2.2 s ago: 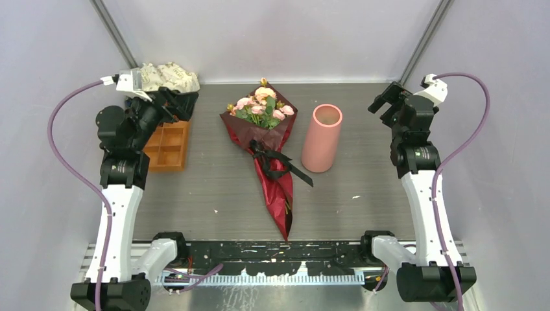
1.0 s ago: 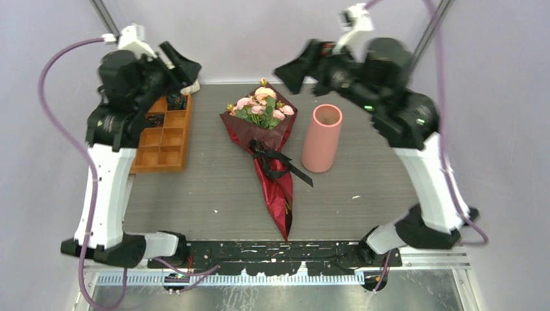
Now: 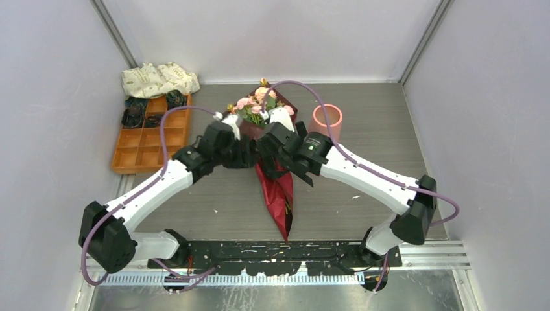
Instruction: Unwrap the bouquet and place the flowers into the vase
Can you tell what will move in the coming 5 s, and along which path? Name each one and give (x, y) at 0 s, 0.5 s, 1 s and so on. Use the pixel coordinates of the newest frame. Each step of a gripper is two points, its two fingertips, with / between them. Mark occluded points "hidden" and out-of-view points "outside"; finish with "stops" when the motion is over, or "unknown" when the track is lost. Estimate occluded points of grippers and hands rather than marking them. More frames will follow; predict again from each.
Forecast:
flower bouquet in dark red wrapping paper: (264, 147) (263, 147) (256, 152) (248, 161) stops
black ribbon with gold lettering: (274, 161) (273, 163) (262, 173) (245, 182) (242, 181) (242, 181) (242, 181) (243, 182) (248, 182) stops
robot's left gripper: (244, 161)/(257, 161) (262, 176)/(269, 177) (242, 187)/(243, 187) (225, 188)/(234, 188) (220, 184)/(229, 184) (221, 184)/(230, 183) (225, 184)/(234, 184) (233, 185)/(241, 185) (239, 198)/(245, 198) stops
robot's right gripper: (274, 159)/(301, 148) (285, 157)/(313, 149) (280, 161)/(308, 154) (256, 180)/(277, 173) (245, 174)/(265, 168) (254, 174)/(273, 171) (248, 175)/(266, 173) (247, 178)/(257, 178) (255, 178)/(256, 178) (258, 174)/(260, 174) (259, 185)/(267, 184)

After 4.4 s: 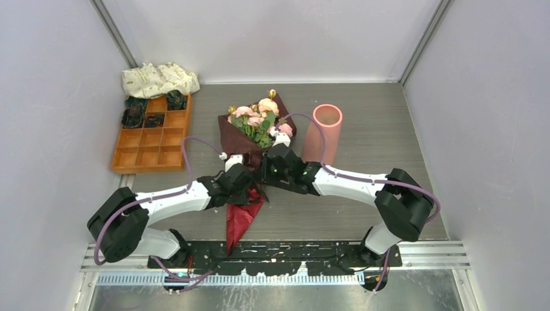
black ribbon with gold lettering: (252, 183) (252, 183) (252, 183) (252, 183) (254, 183) (257, 183) (264, 180) (267, 178) (269, 185) (272, 190) (273, 190)
robot's left gripper: (240, 197)/(246, 196) (240, 196)/(246, 195) (240, 196)/(246, 195) (240, 195)/(245, 195) (240, 195)/(245, 195) (238, 194)/(244, 194) (237, 194)/(243, 194) (237, 193)/(242, 193) (228, 172)/(238, 172) (261, 182)/(270, 186) (284, 174)/(293, 180)
robot's right gripper: (257, 174)/(260, 174) (259, 183)/(267, 182) (254, 192)/(262, 190) (262, 187)/(263, 187) (270, 179)/(270, 179) (270, 178)/(270, 178) (295, 151)/(295, 151) (320, 145)/(322, 145) (296, 144)/(308, 142) (336, 141)/(350, 142) (352, 153)/(365, 154)

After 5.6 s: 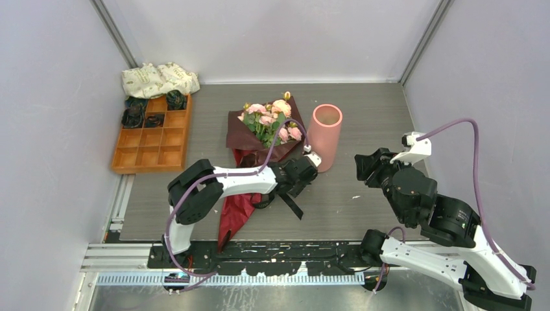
robot's left gripper: (286, 180)/(295, 187) (286, 175)/(294, 180) (289, 179)/(291, 180) (271, 173)/(272, 173) (214, 126)/(216, 126) (223, 150)/(239, 153) (235, 170)/(252, 171) (244, 166)/(260, 166) (248, 164)/(261, 163) (247, 166)/(257, 165) (249, 171)/(253, 171)
robot's right gripper: (355, 155)/(367, 156) (349, 155)/(361, 156) (348, 155)/(360, 155) (339, 157)/(351, 157) (302, 166)/(314, 165) (285, 172)/(298, 170) (297, 171)/(311, 170) stops

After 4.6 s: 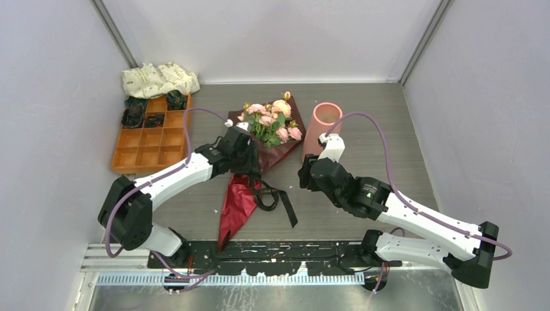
flower bouquet in dark red wrapping paper: (257, 158) (257, 158) (256, 158) (244, 160) (241, 161) (240, 160) (240, 160) (240, 160) (240, 160) (241, 159) (256, 154)
black ribbon with gold lettering: (264, 190) (266, 191) (260, 192) (231, 192) (223, 190) (215, 176) (197, 171) (182, 177) (205, 192) (207, 191) (220, 184)
robot's left gripper: (246, 168)/(258, 167) (250, 171)/(252, 171) (240, 162)/(240, 162) (222, 156)/(222, 156) (226, 151)/(226, 151) (177, 120)/(177, 120) (112, 132)/(113, 132) (59, 153)/(59, 153) (125, 163)/(144, 155) (170, 182)/(183, 178) (201, 189)/(211, 186)
robot's right gripper: (300, 172)/(313, 171) (300, 172)/(313, 172) (299, 173)/(312, 172) (279, 181)/(293, 179) (244, 180)/(256, 178) (232, 176)/(244, 175) (247, 174)/(259, 173) (253, 175)/(265, 174) (247, 170)/(260, 168) (227, 182)/(240, 179) (258, 172)/(270, 171)

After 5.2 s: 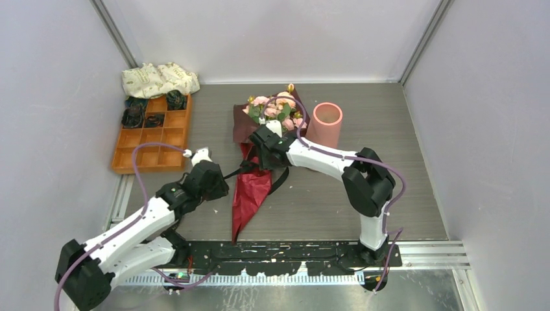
robot's left gripper: (218, 188)/(226, 186) (239, 147)/(251, 146) (248, 156)/(255, 157) (246, 162)/(253, 162) (250, 167)/(251, 168) (242, 159)/(250, 159) (245, 168)/(253, 167) (247, 163)/(256, 161) (248, 164)/(256, 162) (252, 167)/(253, 167) (246, 153)/(246, 153)
robot's right gripper: (266, 166)/(279, 165) (272, 165)/(286, 163) (282, 170)/(296, 169) (281, 170)/(295, 169) (281, 170)/(295, 170) (276, 174)/(290, 173) (277, 176)/(290, 175) (277, 178)/(290, 178) stops

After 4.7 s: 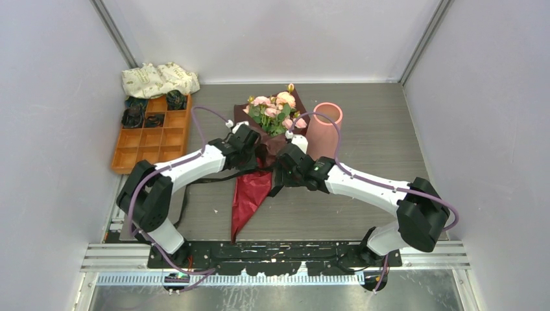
black ribbon with gold lettering: (225, 180) (225, 183) (215, 190) (215, 189) (215, 189) (219, 186) (236, 178) (260, 166) (262, 167) (272, 164) (276, 163)
robot's left gripper: (253, 165)/(253, 165) (240, 156)/(241, 156) (224, 162)/(224, 162) (169, 152)/(169, 152) (200, 170)/(201, 170) (221, 175)/(223, 175) (243, 171)/(246, 170) (250, 171)/(254, 171) (255, 170)/(263, 171) (250, 172)/(259, 175) (253, 182)/(257, 183)
robot's right gripper: (276, 180)/(290, 180) (271, 178)/(283, 178) (257, 170)/(268, 169) (255, 166)/(266, 165) (258, 162)/(268, 160) (271, 159)/(271, 159) (290, 156)/(290, 156) (305, 145)/(306, 145) (311, 148)/(311, 148) stops

